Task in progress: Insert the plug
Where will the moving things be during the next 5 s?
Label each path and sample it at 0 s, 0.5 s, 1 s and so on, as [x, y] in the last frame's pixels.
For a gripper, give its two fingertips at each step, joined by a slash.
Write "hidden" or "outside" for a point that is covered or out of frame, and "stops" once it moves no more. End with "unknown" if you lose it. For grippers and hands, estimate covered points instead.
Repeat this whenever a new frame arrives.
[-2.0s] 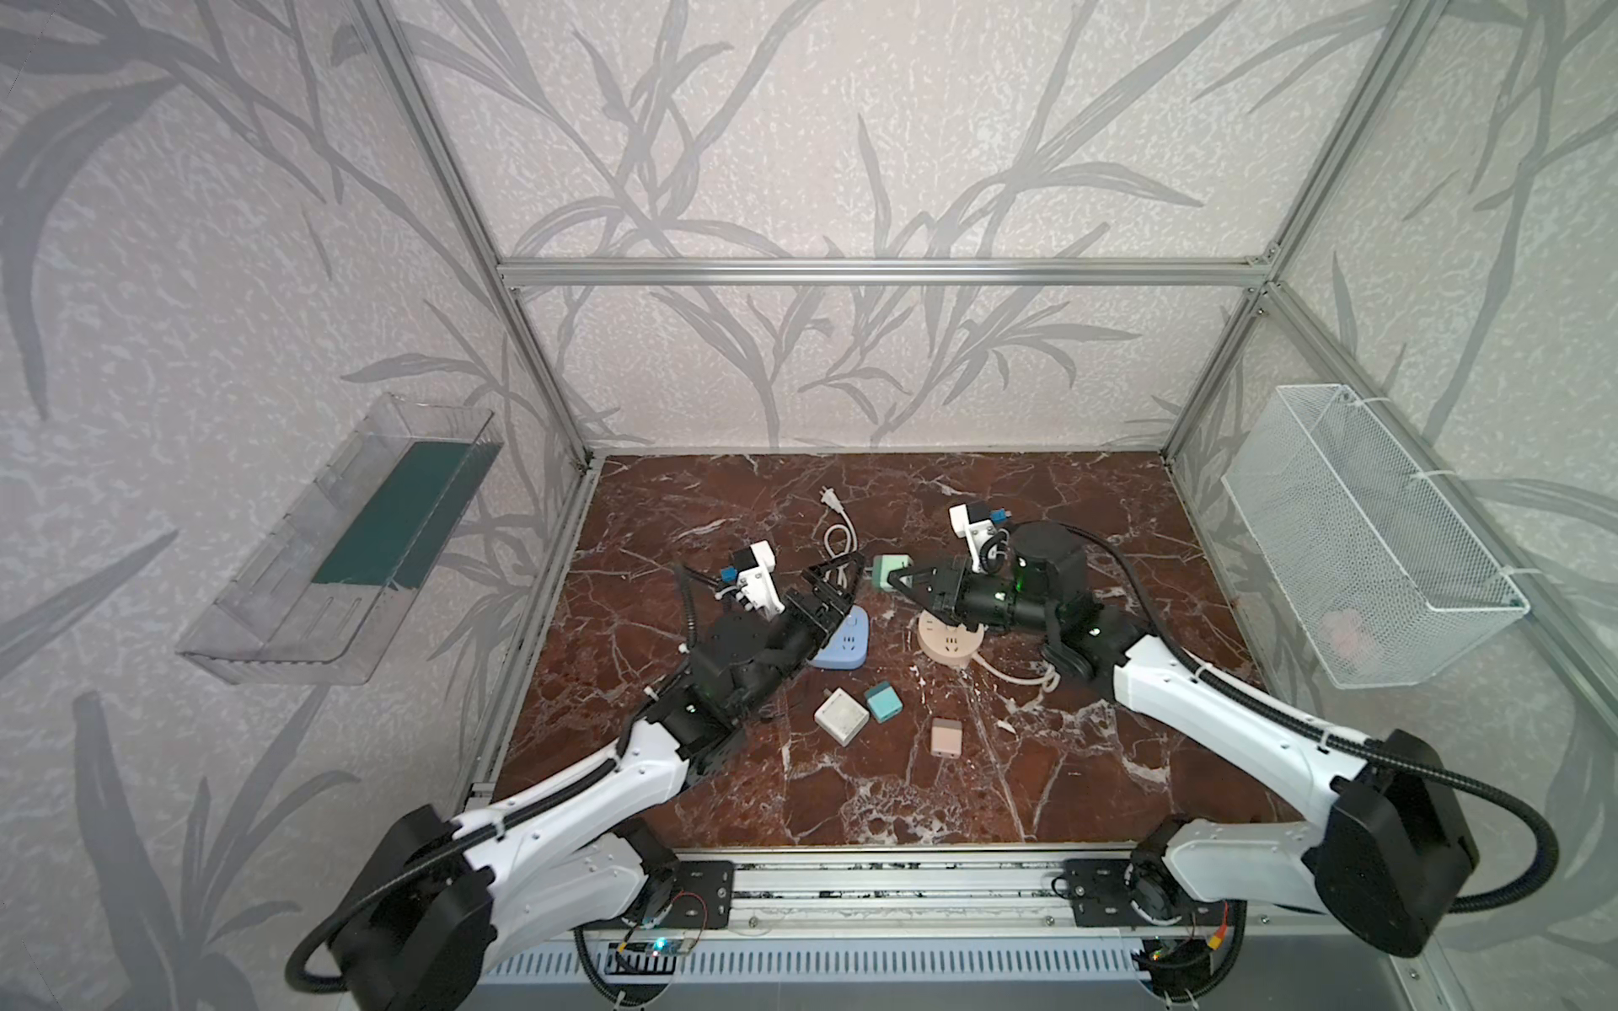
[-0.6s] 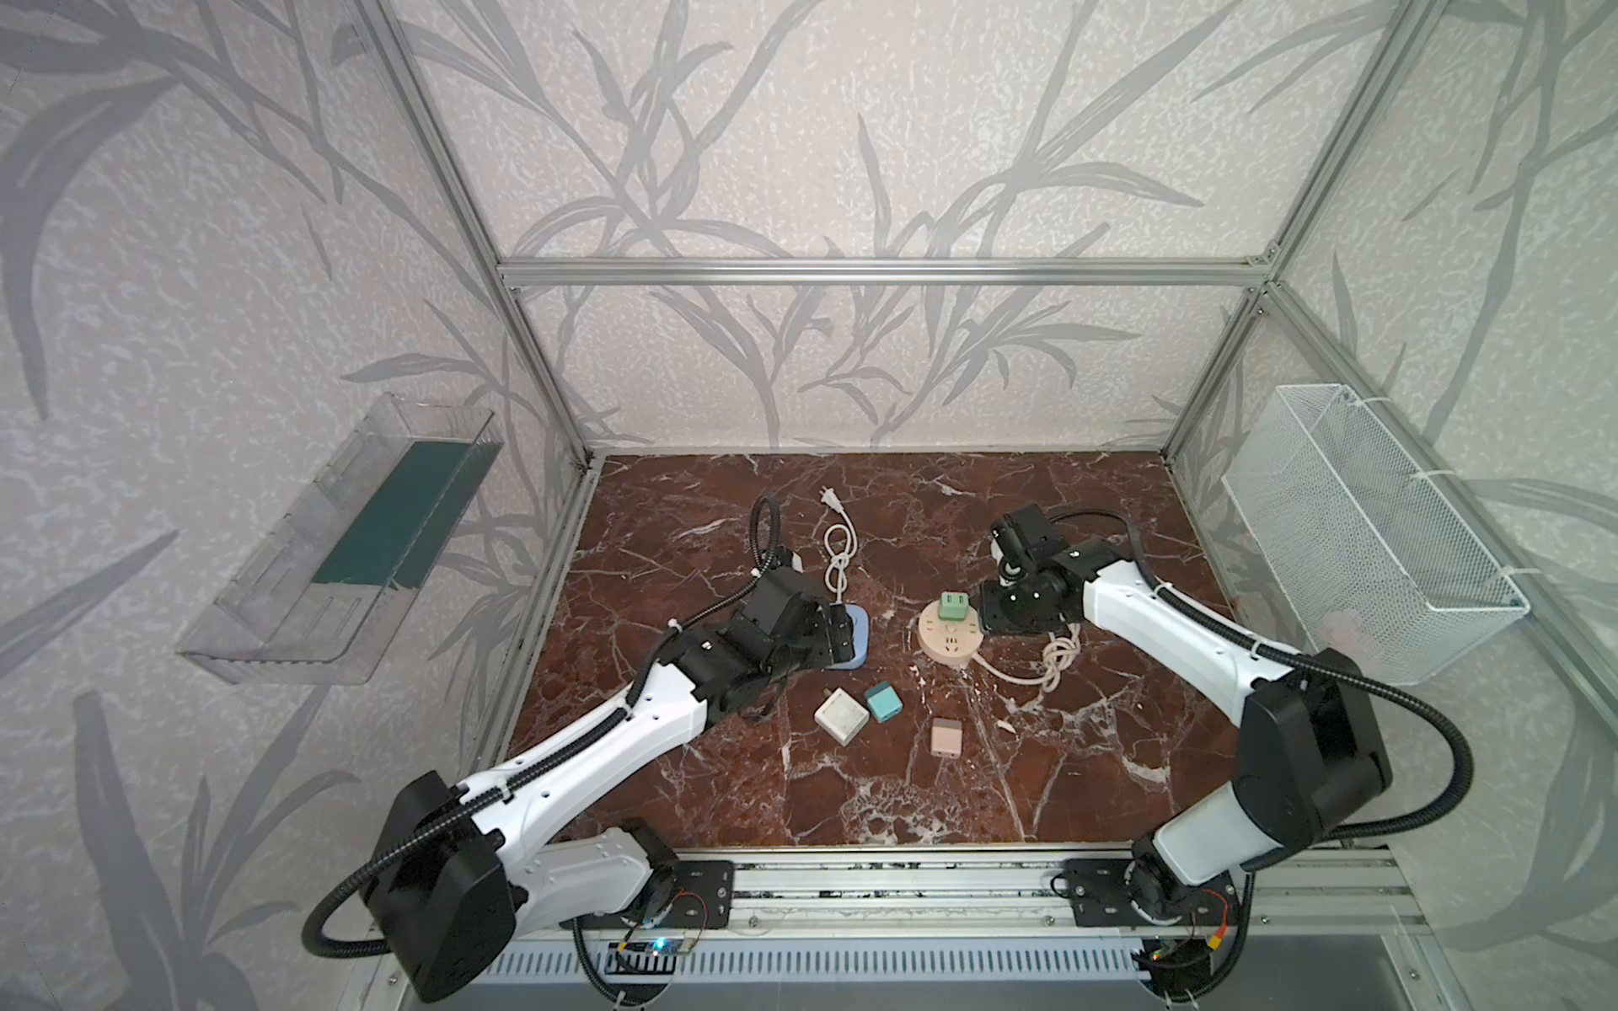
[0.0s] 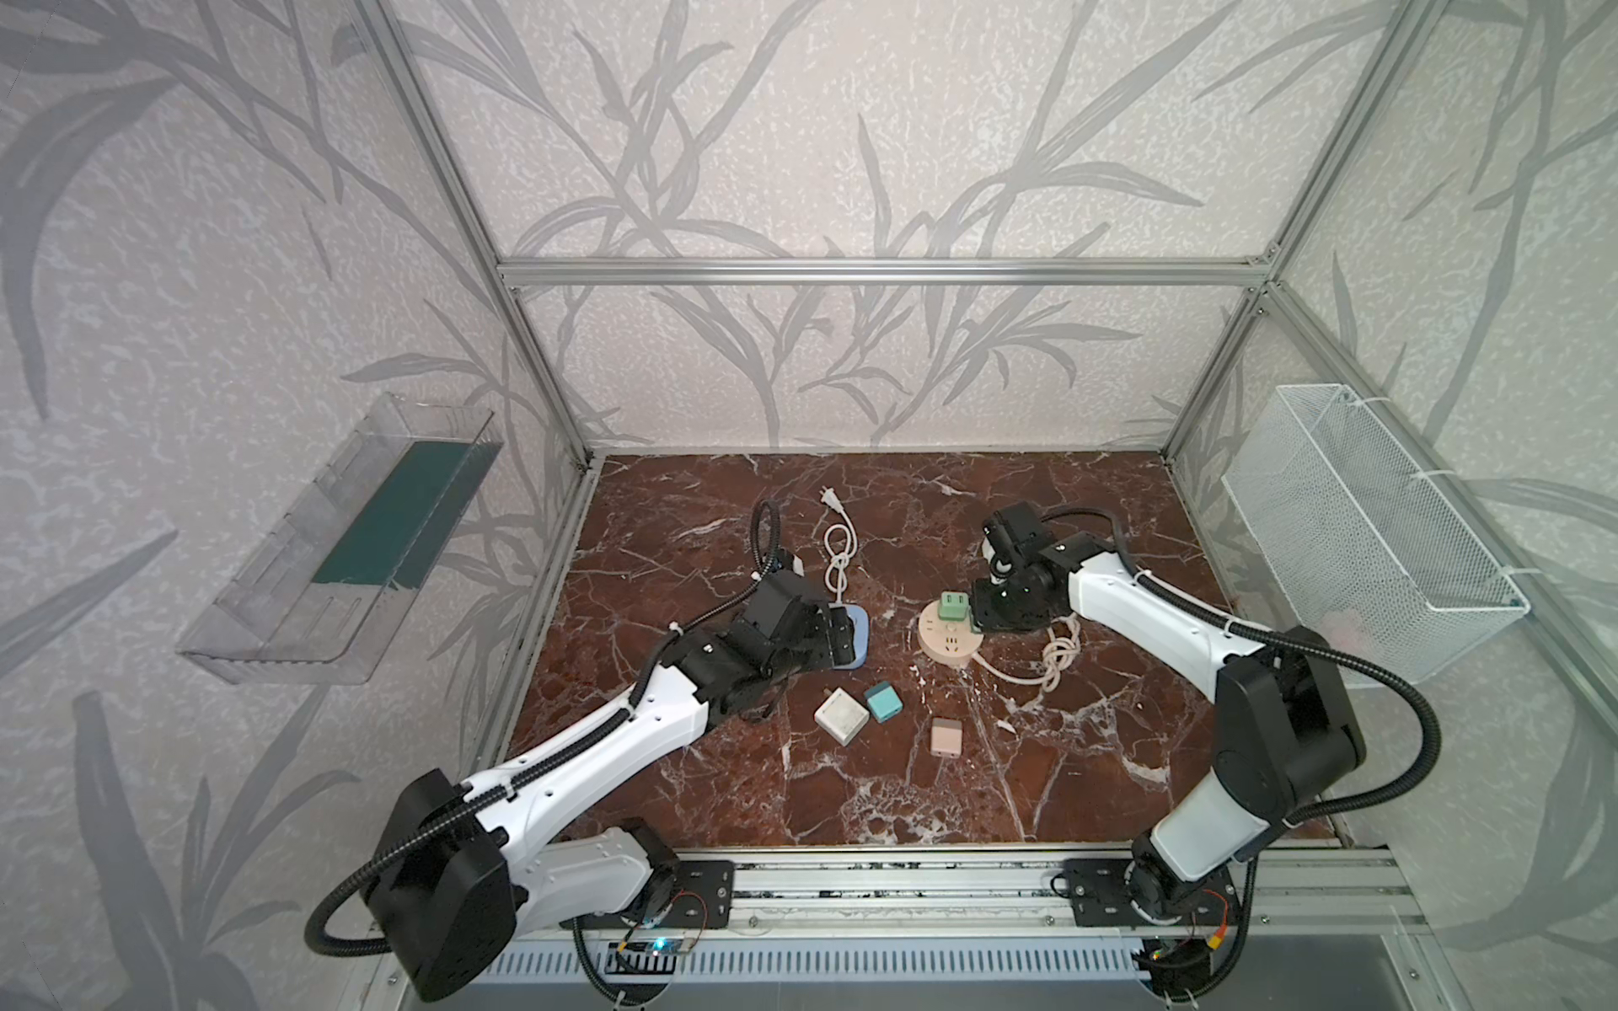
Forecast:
right gripper: [973, 602]/[978, 627] [971, 604]/[978, 629] [971, 604]/[978, 629] [968, 606]/[978, 629] [966, 617]/[988, 627] [966, 617]/[991, 624] [966, 617]/[991, 624] [964, 617]/[989, 622] [962, 616]/[991, 620] [961, 614]/[994, 617] [950, 658]/[982, 659]

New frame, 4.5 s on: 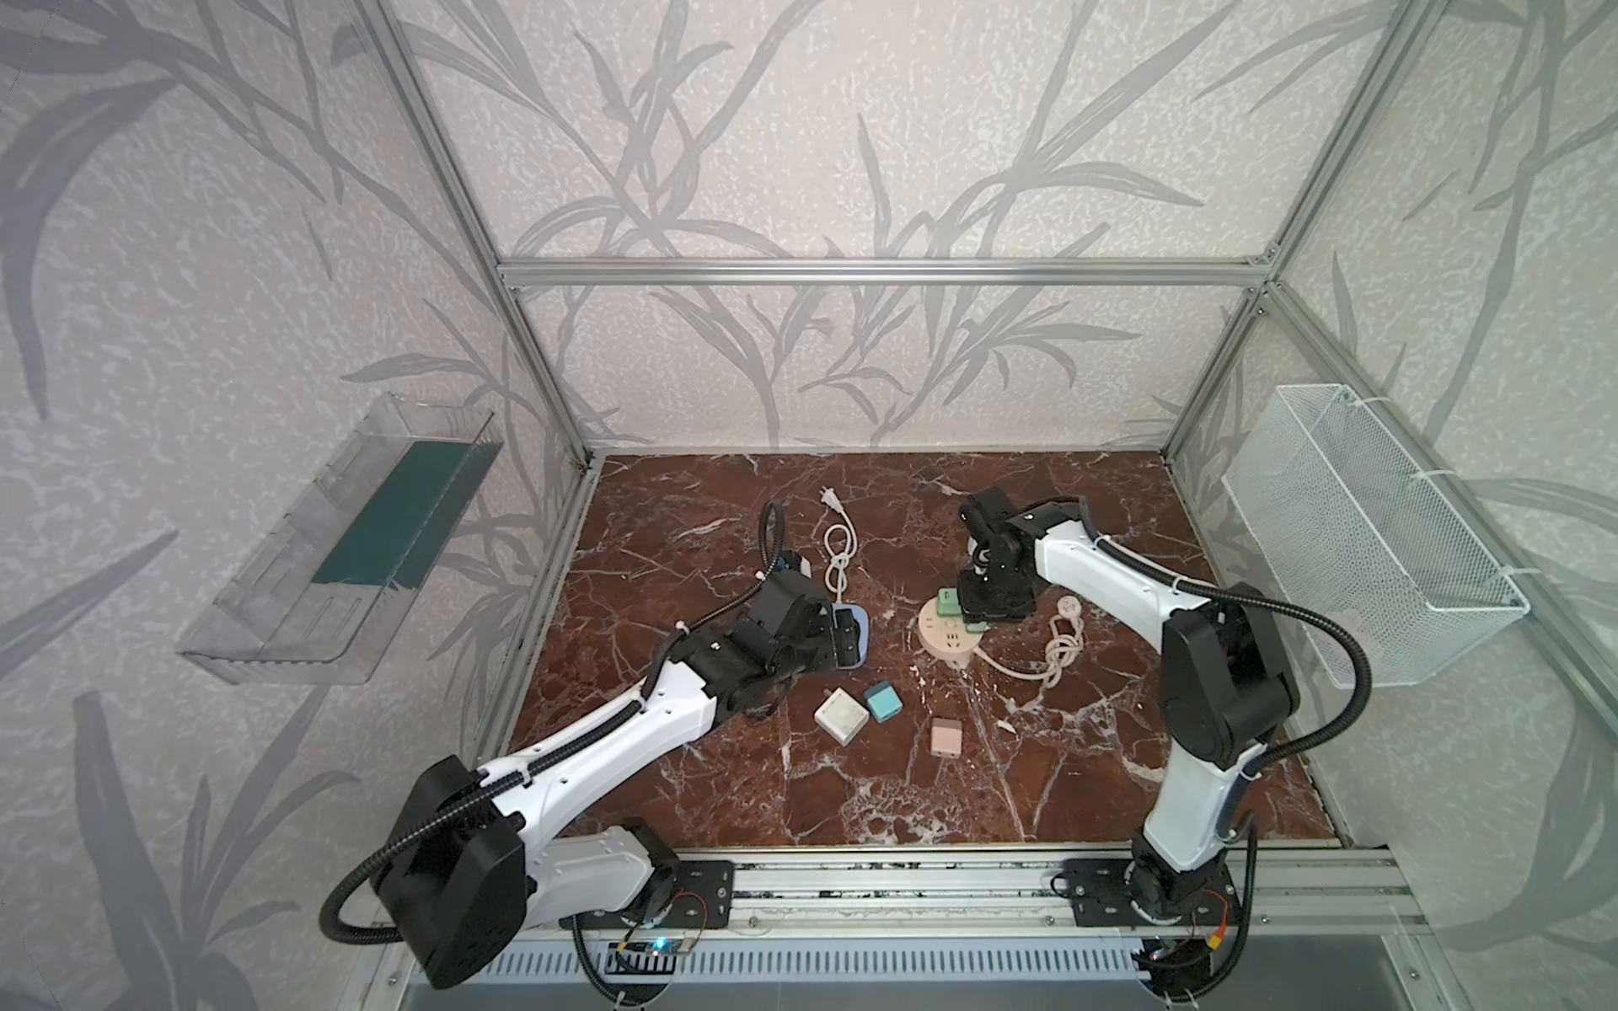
pink plug adapter: [946, 738] [946, 738] [946, 738] [946, 738] [946, 738] [946, 738] [946, 738] hidden hidden [920, 690] [919, 689]
left gripper: [852, 619]/[854, 660] [851, 624]/[854, 664] [850, 629]/[853, 667] [849, 632]/[852, 670] [849, 632]/[852, 670] [849, 632]/[852, 670] [849, 632]/[852, 670] [852, 636]/[853, 673] [859, 660]/[855, 697] [880, 662]/[872, 695] [901, 657]/[889, 685]
right gripper: [961, 614]/[994, 617] [950, 658]/[982, 659] [939, 702]/[970, 702] [933, 731]/[963, 732] [933, 736]/[962, 737] [933, 738]/[961, 741] [934, 738]/[961, 741] [935, 737]/[961, 742] [935, 717]/[957, 733] [917, 689]/[936, 708] [915, 684]/[932, 704]

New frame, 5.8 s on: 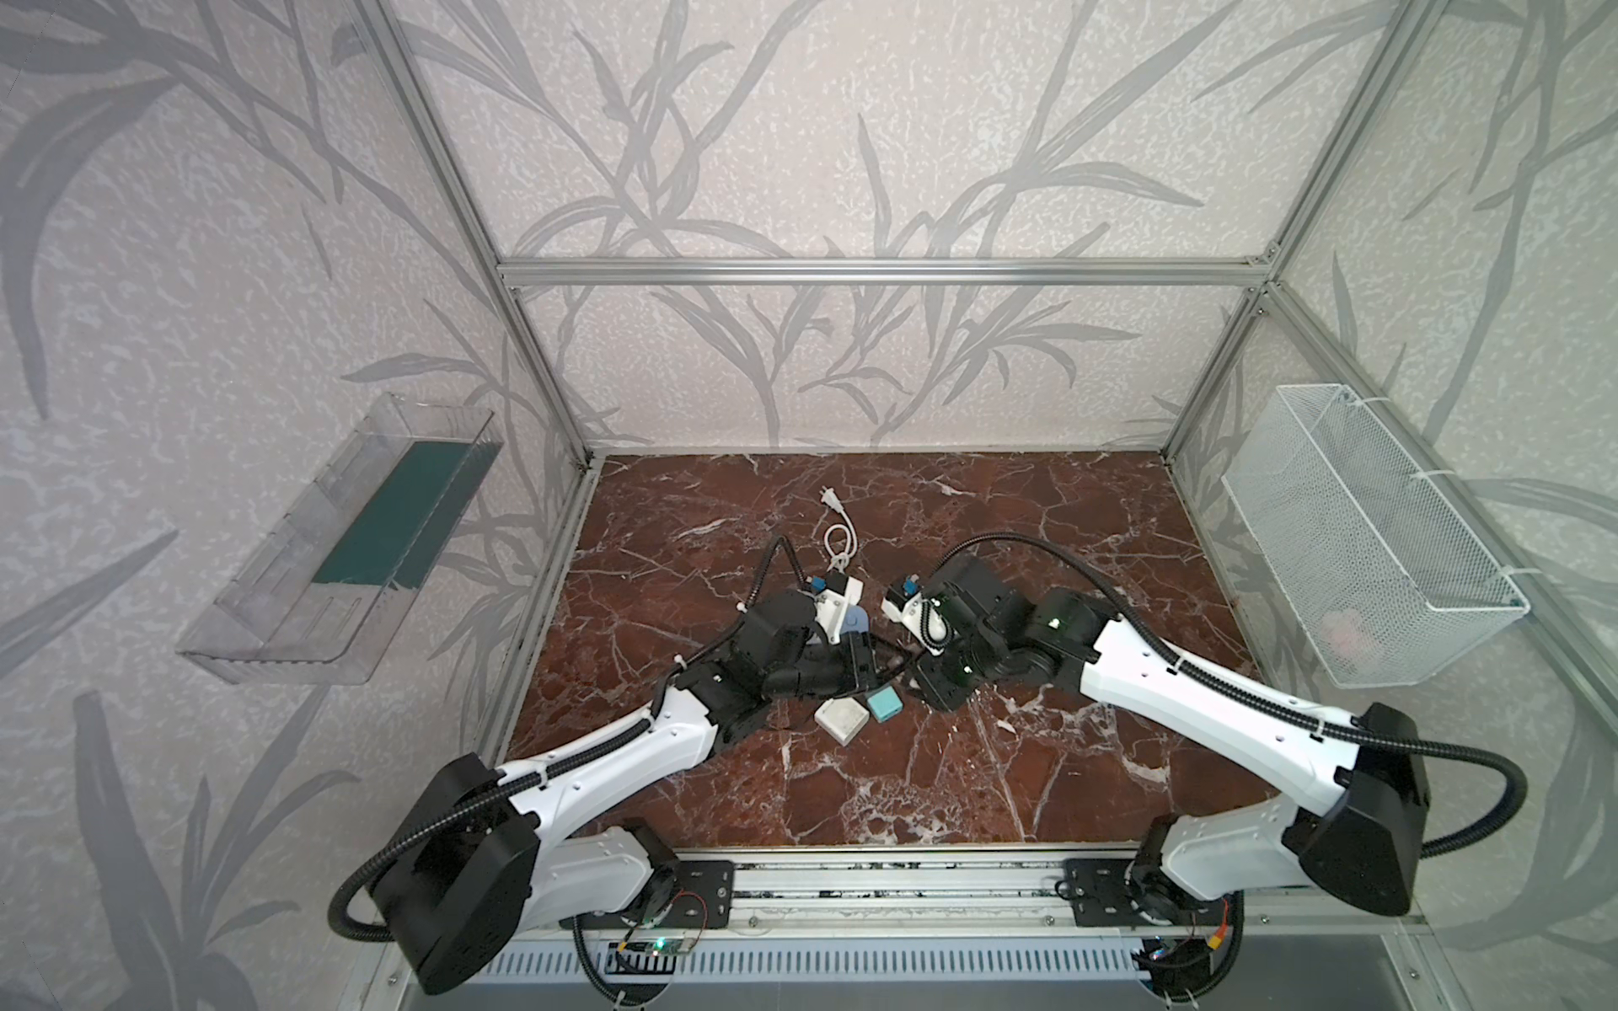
pink plug adapter: [913, 682] [910, 678] [894, 644] [877, 604] [874, 573] [881, 566] stops
left gripper: [910, 660]/[903, 682] [910, 662]/[903, 682] [889, 631]/[885, 653] [869, 592]/[866, 616] [864, 563]/[860, 588] [871, 557]/[866, 581] stops
right gripper: [910, 675]/[928, 698] [908, 673]/[928, 698] [909, 663]/[929, 692] [911, 633]/[930, 660] [911, 587]/[926, 610] [903, 571]/[914, 593] [891, 566]/[900, 584] [884, 559]/[890, 574] stops

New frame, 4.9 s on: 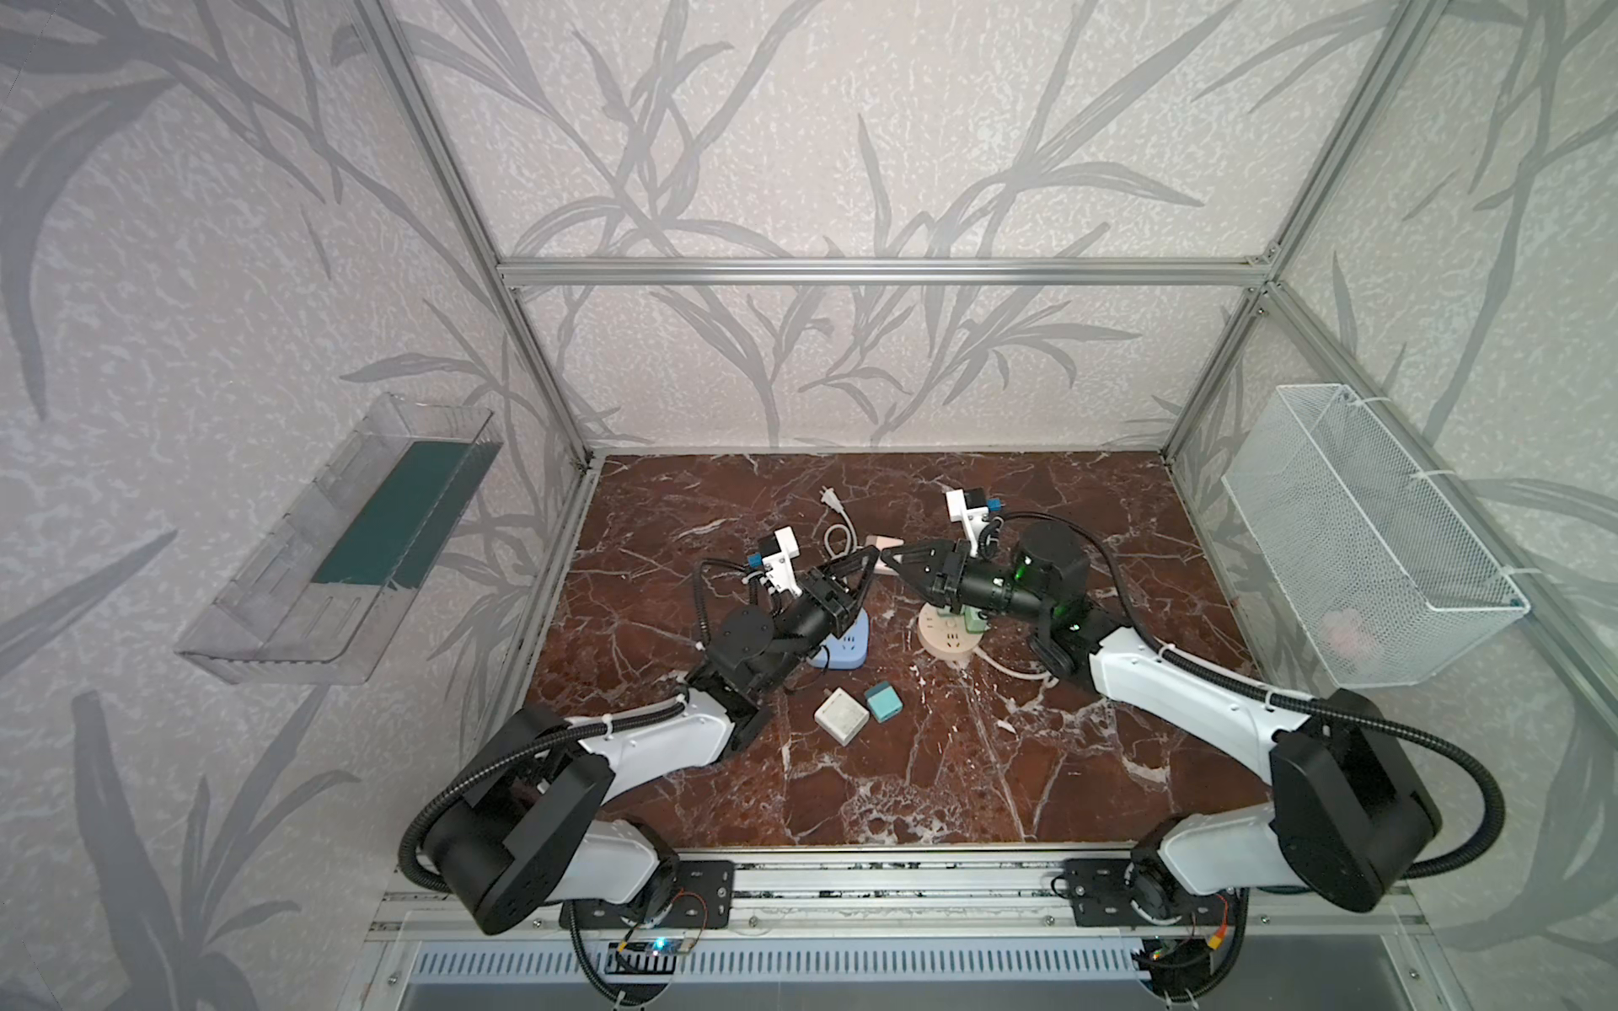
pink plug adapter: [887, 551] [898, 586] [932, 603] [948, 607] hidden hidden hidden hidden hidden hidden hidden
left gripper: [875, 546]/[875, 569] [852, 559]/[854, 584] [811, 579]/[809, 629] [802, 615]/[802, 658] [804, 616]/[804, 659] [814, 619]/[814, 660] stops
right gripper: [880, 551]/[887, 564] [895, 581]/[900, 596] [929, 598]/[938, 614] [940, 603]/[955, 619] [931, 608]/[953, 617] [918, 604]/[943, 609] stops

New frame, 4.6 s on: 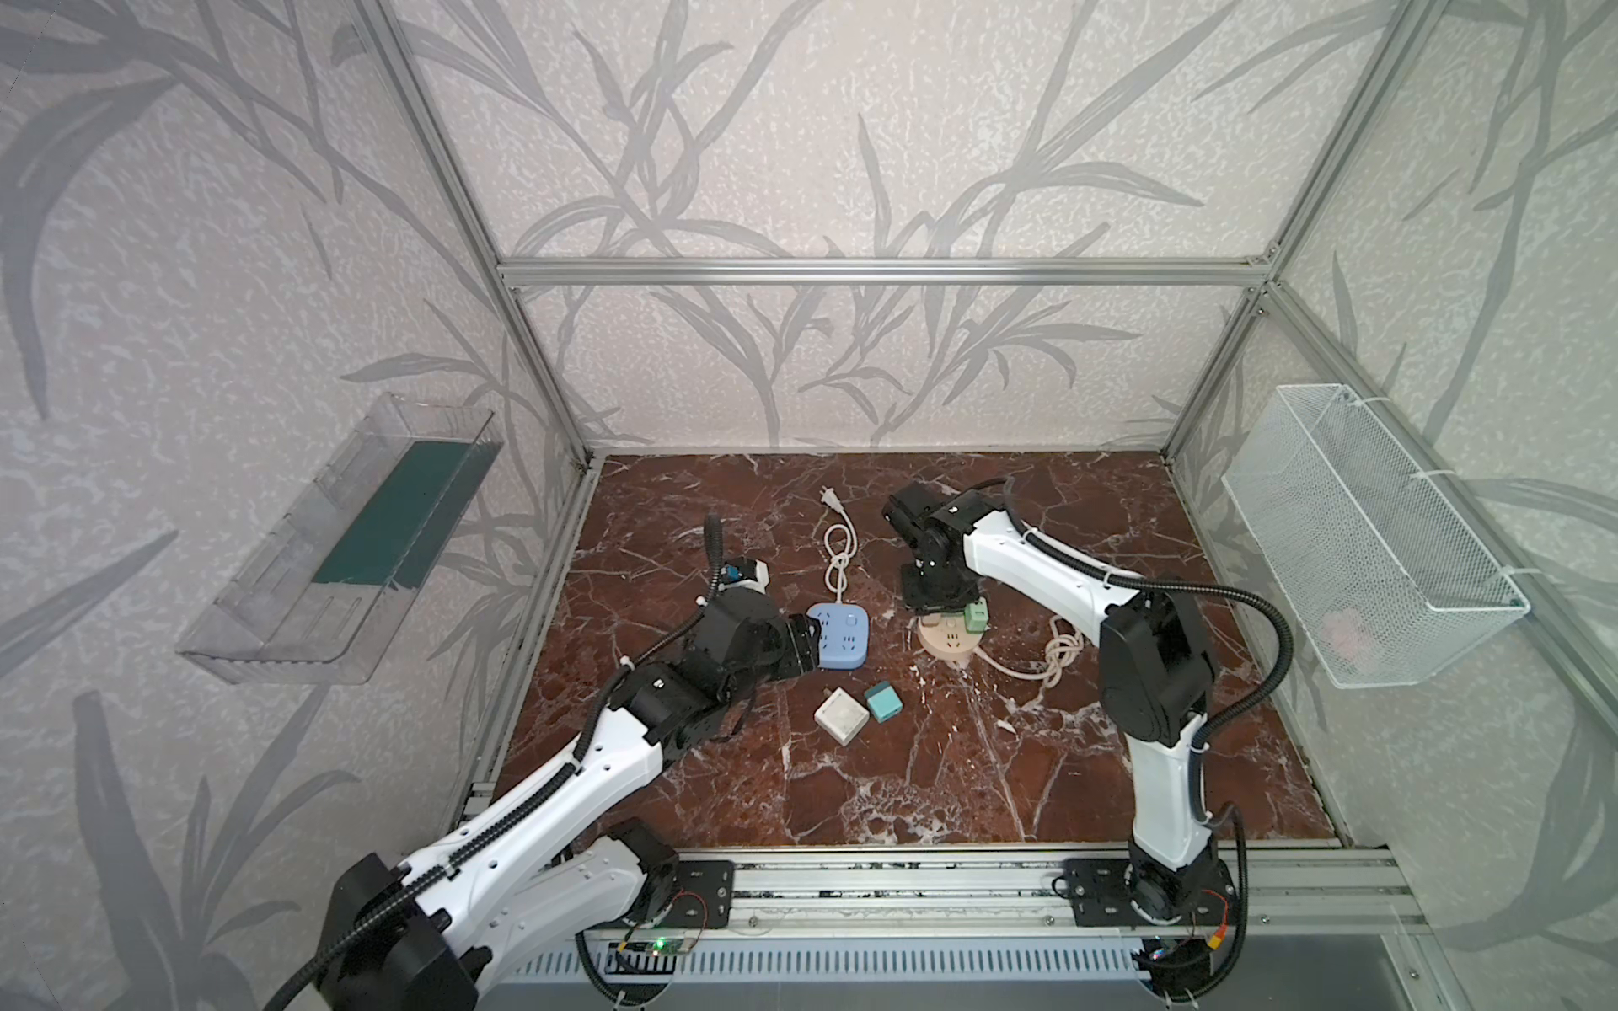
right gripper: [915, 607]/[941, 609] [915, 609]/[941, 612] [915, 612]/[941, 614] [917, 612]/[942, 614] [918, 612]/[943, 614] [918, 612]/[943, 614] [919, 613]/[944, 615] [920, 614]/[946, 617] [927, 630]/[955, 632] [933, 645]/[962, 651] [930, 664]/[950, 685]

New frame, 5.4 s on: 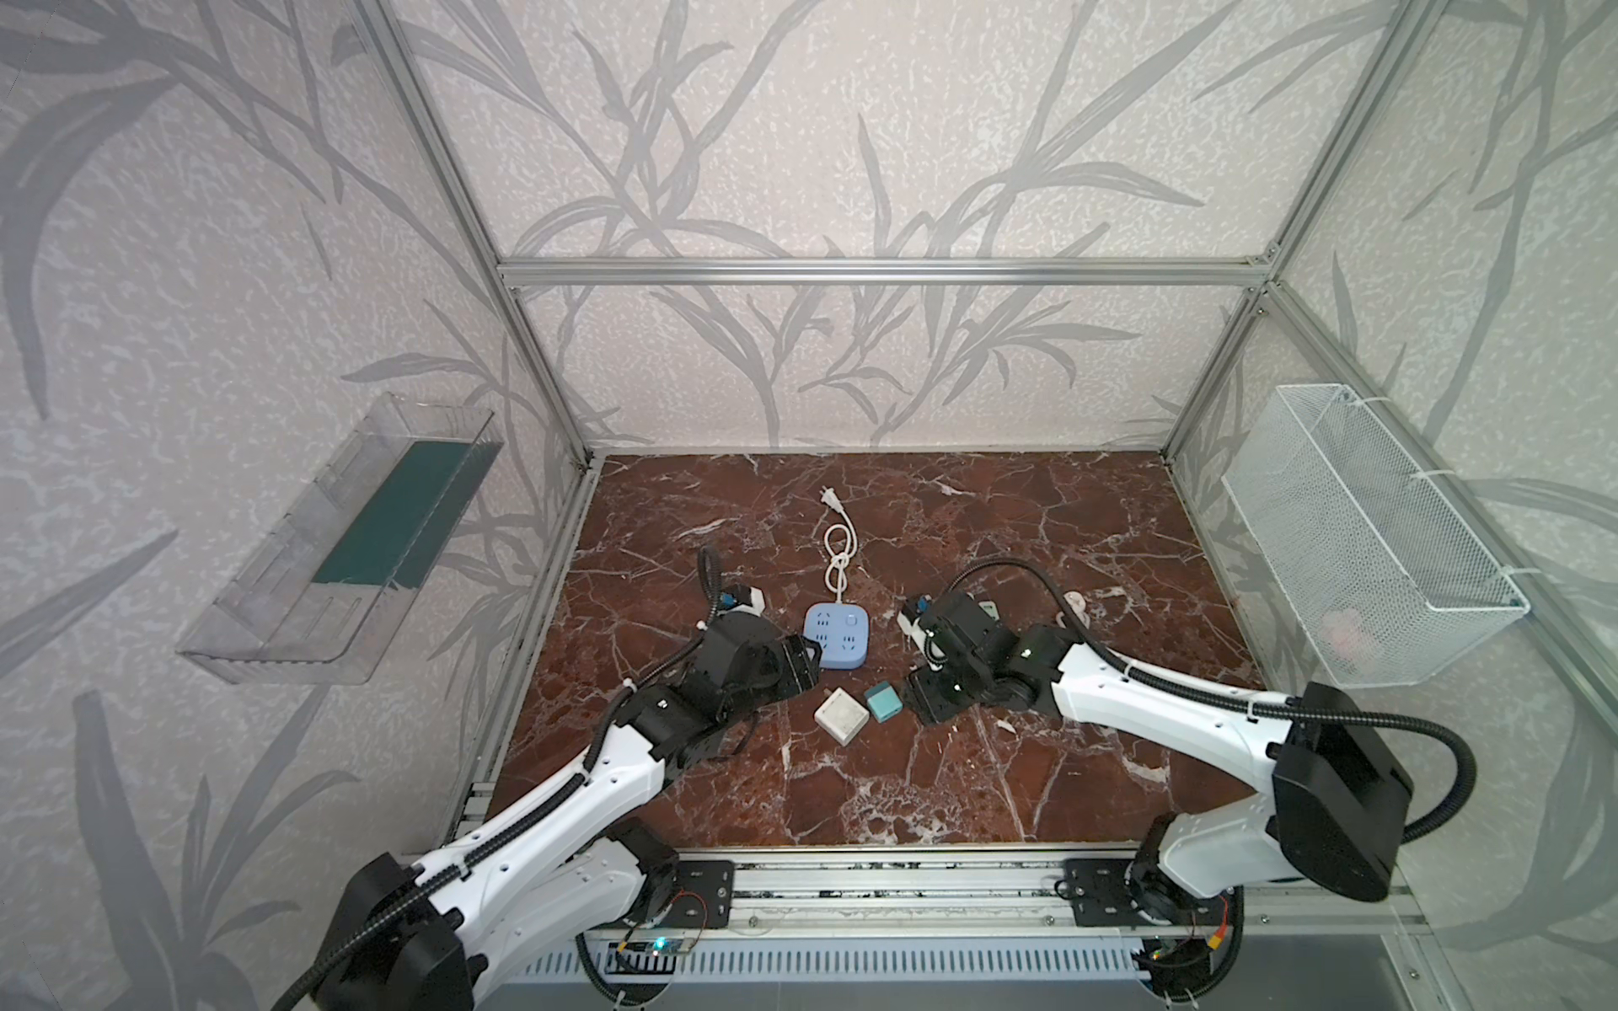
teal plug adapter: [885, 703] [885, 703] [885, 703] [885, 703] [885, 701] [885, 691] [883, 675] [874, 664] [870, 660] [870, 657] [859, 637]
left gripper: [817, 639]/[817, 677] [819, 639]/[819, 677] [819, 639]/[819, 677] [819, 639]/[819, 677] [819, 639]/[819, 677] [822, 641]/[821, 678] [831, 642]/[830, 677] [853, 636]/[854, 668] [870, 642]/[862, 670] [872, 645]/[862, 667] [852, 622]/[847, 647]
right gripper: [908, 693]/[928, 718] [890, 696]/[913, 722] [880, 703]/[905, 733] [870, 700]/[895, 728] [871, 698]/[895, 722] [874, 689]/[896, 712] [876, 675]/[895, 698] [869, 666]/[887, 687] [867, 662]/[885, 682] [867, 662]/[887, 682] [882, 660]/[905, 685]

